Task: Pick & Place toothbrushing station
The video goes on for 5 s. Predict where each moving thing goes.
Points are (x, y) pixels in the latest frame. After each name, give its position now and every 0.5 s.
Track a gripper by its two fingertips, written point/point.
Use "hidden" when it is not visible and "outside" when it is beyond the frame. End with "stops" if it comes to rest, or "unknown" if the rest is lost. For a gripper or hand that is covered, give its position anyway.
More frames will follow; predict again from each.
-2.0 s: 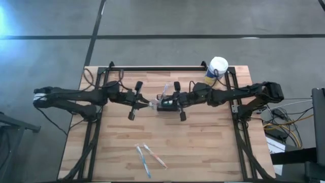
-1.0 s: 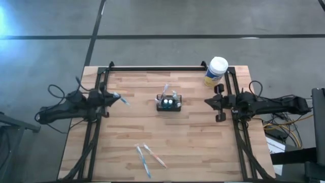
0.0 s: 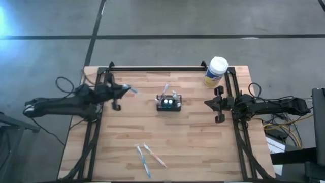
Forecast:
blue wrapped toothbrush: (131, 89) (156, 90) (162, 93) (164, 96) stops
robot's left gripper: (132, 88)/(132, 89) (157, 84)/(157, 85) (162, 87)/(162, 88) (165, 91)/(165, 91) (164, 94)/(164, 95) (164, 92)/(164, 98) (152, 89)/(152, 99) (135, 100)/(135, 101) (131, 105)/(131, 105) stops
robot's right gripper: (204, 102)/(204, 102) (204, 102)/(204, 102) (204, 103)/(204, 103) (204, 103)/(204, 103) (204, 103)/(204, 103) (204, 103)/(204, 103) (203, 103)/(203, 103) (203, 103)/(203, 103) (201, 99)/(201, 99) (191, 104)/(191, 104) (162, 127)/(163, 127)

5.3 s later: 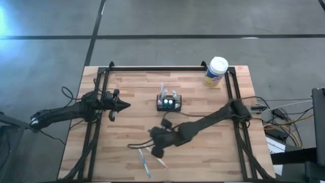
orange wrapped toothbrush: (155, 156) (155, 156) (155, 156) (155, 156) (154, 154) (153, 147) (165, 129) (192, 110) (202, 106) (212, 103) (213, 102)
robot's left gripper: (130, 105)/(130, 106) (130, 107)/(130, 108) (130, 107)/(130, 108) (130, 107)/(130, 108) (130, 107)/(130, 108) (130, 107)/(130, 108) (130, 107)/(130, 107) (130, 104)/(130, 104) (130, 98)/(130, 98) stops
robot's right gripper: (152, 139)/(153, 136) (149, 150)/(152, 144) (151, 154)/(155, 147) (151, 155)/(154, 149) (153, 151)/(153, 151) (151, 150)/(151, 149) (162, 131)/(162, 130) (195, 109)/(195, 109) (212, 103)/(212, 103) (212, 105)/(212, 105) (210, 106)/(210, 105)

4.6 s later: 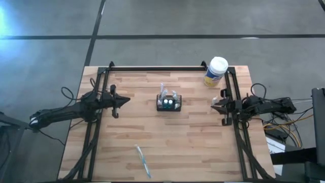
orange wrapped toothbrush: (214, 103) (213, 102) (214, 101) (205, 99) (194, 98) (182, 96) (171, 94) stops
robot's left gripper: (130, 99)/(130, 100) (130, 99)/(130, 100) (130, 99)/(130, 100) (130, 98)/(130, 98) (127, 92)/(127, 93) (142, 89)/(142, 90) (162, 82)/(162, 91) (170, 85)/(169, 94) (172, 86)/(171, 94) (172, 90)/(171, 91) (167, 91)/(167, 92)
robot's right gripper: (211, 106)/(211, 105) (210, 106)/(210, 105) (210, 104)/(210, 103) (209, 98)/(209, 98) (195, 101)/(195, 100) (177, 96)/(177, 96) (172, 95)/(172, 95) (172, 94)/(172, 94) (172, 94)/(172, 93) (172, 92)/(172, 91) (175, 92)/(176, 87)

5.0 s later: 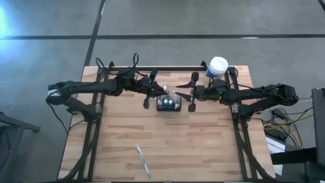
orange wrapped toothbrush: (169, 93) (159, 92) (151, 92) (155, 95) (158, 99) stops
robot's left gripper: (167, 91)/(167, 92) (153, 88)/(153, 88) (150, 90)/(150, 91) (157, 94)/(157, 95) (160, 98)/(160, 98) (162, 100)/(162, 100) (161, 98)/(161, 101) (159, 93)/(159, 102) (141, 88)/(142, 97) (132, 98)/(132, 98) (132, 99)/(132, 99)
robot's right gripper: (175, 92)/(176, 87) (186, 94)/(186, 89) (199, 96)/(199, 95) stops

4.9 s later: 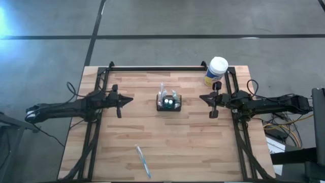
blue wrapped toothbrush: (144, 161) (144, 161) (144, 161) (144, 161) (144, 161) (144, 161) (144, 161) (144, 161) (145, 160) (147, 159) (162, 144)
robot's left gripper: (132, 98)/(132, 98) (132, 102)/(132, 102) (132, 103)/(132, 103) (129, 101)/(129, 101) (127, 102)/(127, 102) (127, 102)/(127, 102) (127, 102)/(127, 102) (127, 102)/(127, 102) (127, 102)/(127, 103) (127, 103)/(127, 103) (127, 105)/(127, 105)
robot's right gripper: (199, 96)/(199, 96) (196, 98)/(196, 98) (167, 109)/(167, 109) (148, 131)/(149, 129) (139, 148)/(143, 142) (140, 153)/(143, 148) (139, 156)/(144, 150) (144, 153)/(146, 150) (143, 152)/(143, 152) (145, 156)/(145, 156) (163, 143)/(163, 143)

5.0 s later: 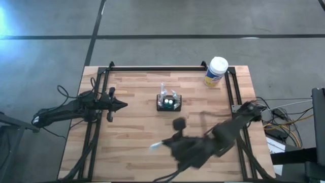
blue wrapped toothbrush: (162, 144) (193, 130) (223, 117) (233, 109) (221, 111) (214, 107) (213, 106) (212, 107) (211, 107) (207, 103) (195, 103)
robot's right gripper: (163, 143)/(163, 143) (192, 128)/(192, 128) (222, 116)/(222, 116) (229, 105)/(229, 105) (219, 108)/(219, 108) (211, 104)/(211, 104) (208, 107)/(208, 106) (209, 107)/(209, 107) (209, 106)/(209, 105) (205, 101)/(205, 101) (194, 100)/(194, 100)

